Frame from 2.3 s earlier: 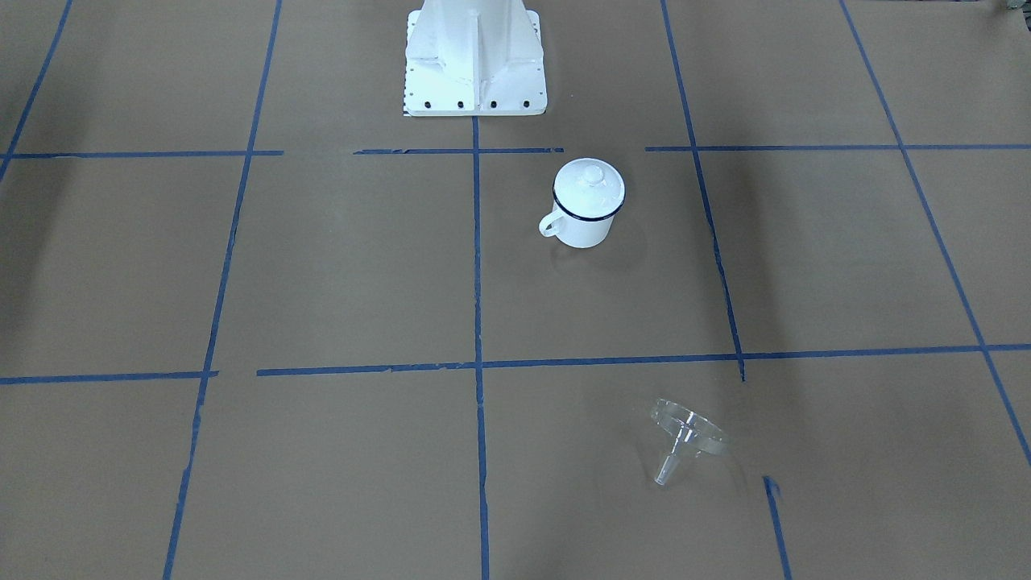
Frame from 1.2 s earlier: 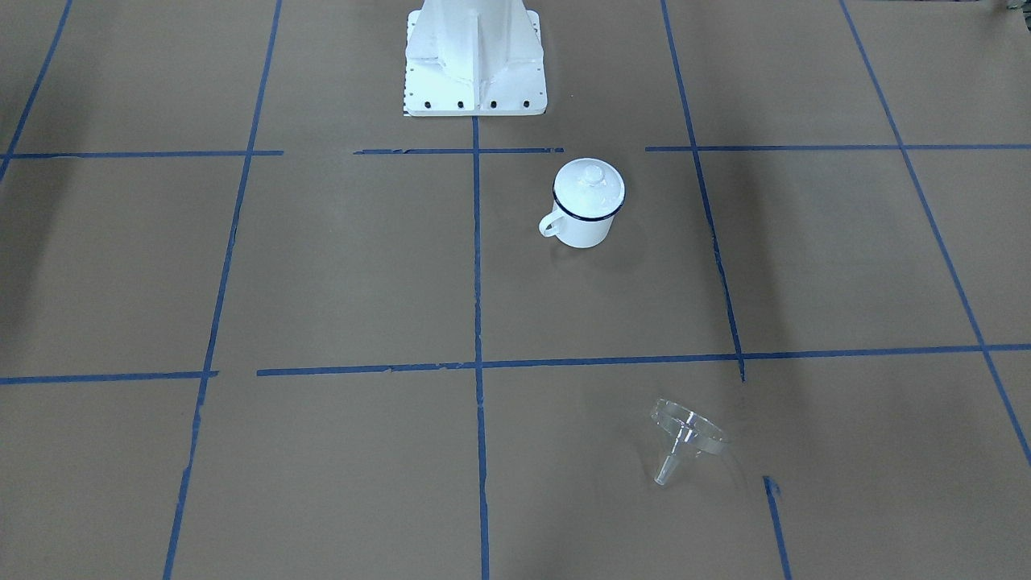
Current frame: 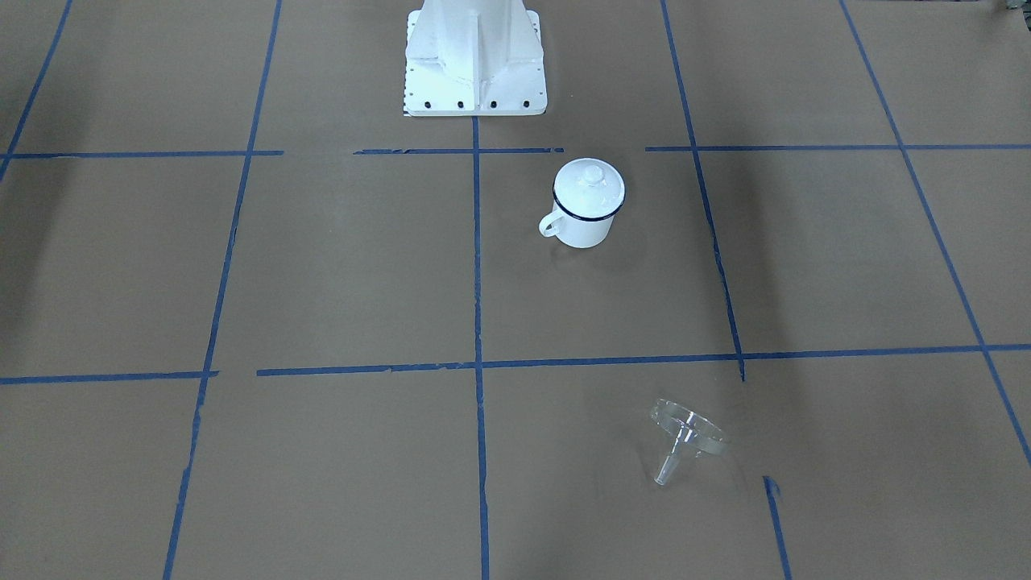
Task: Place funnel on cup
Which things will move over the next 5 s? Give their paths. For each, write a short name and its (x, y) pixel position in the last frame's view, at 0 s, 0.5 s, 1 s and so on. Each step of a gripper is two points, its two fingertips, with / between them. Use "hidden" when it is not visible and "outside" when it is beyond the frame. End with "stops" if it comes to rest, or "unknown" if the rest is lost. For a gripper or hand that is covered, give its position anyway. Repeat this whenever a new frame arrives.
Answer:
white round lid: (588, 185) (588, 185) (588, 185) (588, 185) (588, 185) (588, 185) (588, 185) (588, 185) (588, 185) (605, 182) (636, 177)
robot's left gripper: outside outside outside/(1027, 232) (922, 256)/(862, 253) (747, 217)/(693, 223) (634, 175)/(580, 185) (615, 162)/(565, 175) (617, 169)/(569, 181) (606, 174)/(574, 182) (600, 175)/(580, 180) (626, 156)/(605, 161)

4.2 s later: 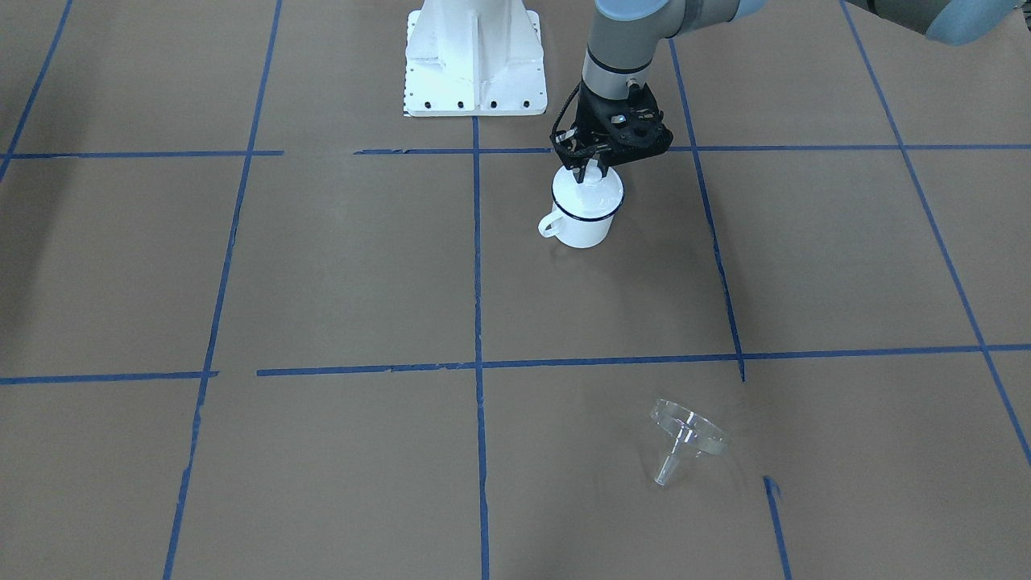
white round lid: (588, 185) (620, 180) (652, 174) (674, 181) (680, 209) (686, 237) stops
robot's left gripper: (599, 176)/(580, 181) (606, 169)/(586, 174) (652, 150)/(631, 155) (702, 167)/(681, 171) (703, 212)/(684, 216) (699, 223)/(681, 227) (707, 218)/(669, 226) (734, 237)/(684, 249) (716, 296)/(683, 325) (719, 363)/(712, 397) (719, 413)/(725, 448)

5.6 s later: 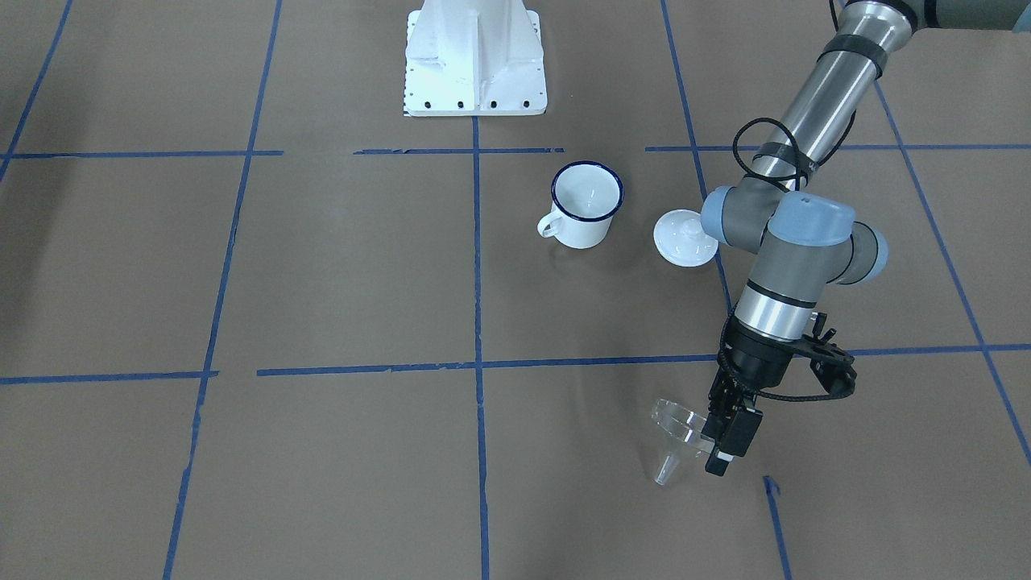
clear funnel: (685, 437) (676, 411) (663, 374) (650, 335) (638, 276) (627, 216) (615, 167) (604, 176) (594, 184) stops
robot's left gripper: (710, 441)/(715, 472) (706, 460)/(707, 464) (702, 459)/(702, 460) (659, 343)/(659, 345) (625, 237)/(624, 238) (621, 201)/(620, 203) (598, 188)/(597, 190) (593, 199)/(592, 201) (583, 206)/(582, 208) (577, 204)/(575, 207) (584, 194)/(567, 218)

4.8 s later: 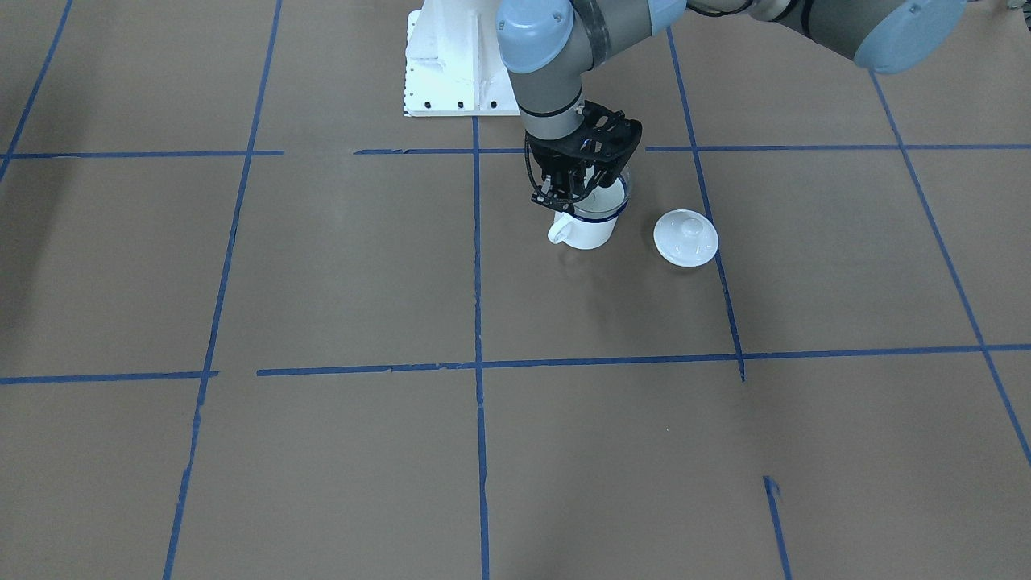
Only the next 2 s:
robot's left gripper: (578, 200)/(571, 211) (609, 191)/(574, 231) (704, 234)/(650, 263) (838, 260)/(770, 279) outside/(960, 275)

